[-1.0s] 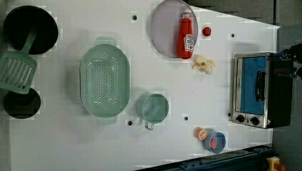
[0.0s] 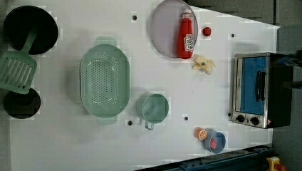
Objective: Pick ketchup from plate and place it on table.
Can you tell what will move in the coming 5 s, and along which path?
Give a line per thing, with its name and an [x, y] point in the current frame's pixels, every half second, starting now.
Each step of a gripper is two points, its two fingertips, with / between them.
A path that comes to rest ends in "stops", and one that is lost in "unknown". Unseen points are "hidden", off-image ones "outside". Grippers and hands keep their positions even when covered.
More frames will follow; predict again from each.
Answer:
red ketchup bottle: [185, 36] [185, 36] [185, 36] [185, 36] [186, 36] [186, 35] [189, 31] [214, 29] [245, 31] [252, 59] [229, 79]
black robot gripper: [278, 60]/[283, 85] [231, 57]/[247, 71] [210, 45]/[225, 53] [195, 43]/[210, 48] [182, 41]/[195, 45] [176, 42]/[190, 45] [177, 39]/[191, 42] [200, 36]/[216, 39] [228, 37]/[247, 40] [237, 64]/[257, 67] [215, 83]/[233, 87]

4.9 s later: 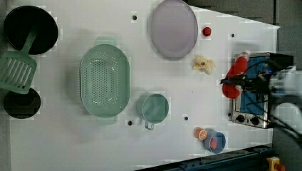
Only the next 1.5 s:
red ketchup bottle: [235, 77] [210, 86] [208, 94] [207, 99]
black robot gripper: [221, 82]/[239, 85] [199, 88]/[215, 91] [219, 78]/[234, 86] [234, 70]/[248, 83]

